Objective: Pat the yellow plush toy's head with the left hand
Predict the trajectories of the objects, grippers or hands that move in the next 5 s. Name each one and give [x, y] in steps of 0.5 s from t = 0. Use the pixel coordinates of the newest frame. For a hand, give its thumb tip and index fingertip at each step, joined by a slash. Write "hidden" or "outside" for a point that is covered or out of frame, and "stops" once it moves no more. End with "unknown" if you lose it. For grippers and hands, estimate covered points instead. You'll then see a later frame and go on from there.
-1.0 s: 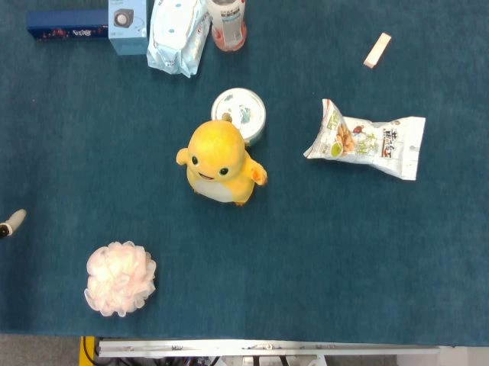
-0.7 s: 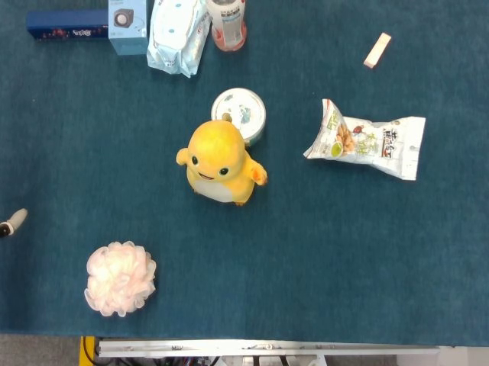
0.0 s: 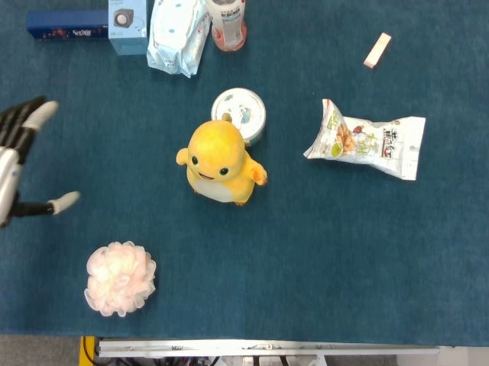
five-fingered robot hand: [78, 194]/[57, 104] [157, 182]/[150, 95] [209, 182]/[215, 98] [237, 182]/[247, 103] [250, 180]/[260, 100] [254, 183]/[265, 105] [253, 180]/[263, 102] [256, 178]/[265, 98] [258, 179]/[267, 102] [252, 170]/[258, 94] [251, 172]/[257, 92]

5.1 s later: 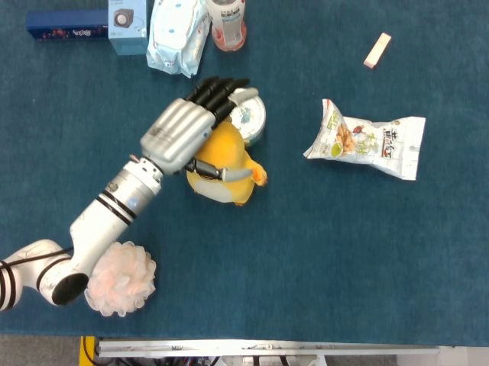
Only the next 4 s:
five-fingered robot hand: [251, 172]/[257, 91] [262, 184]/[269, 108] [260, 172]/[264, 95] [261, 174]/[266, 97] [249, 163]/[251, 88] [218, 151]/[215, 71] [100, 149]/[82, 58] [27, 185]/[0, 96] [21, 207]/[0, 122]

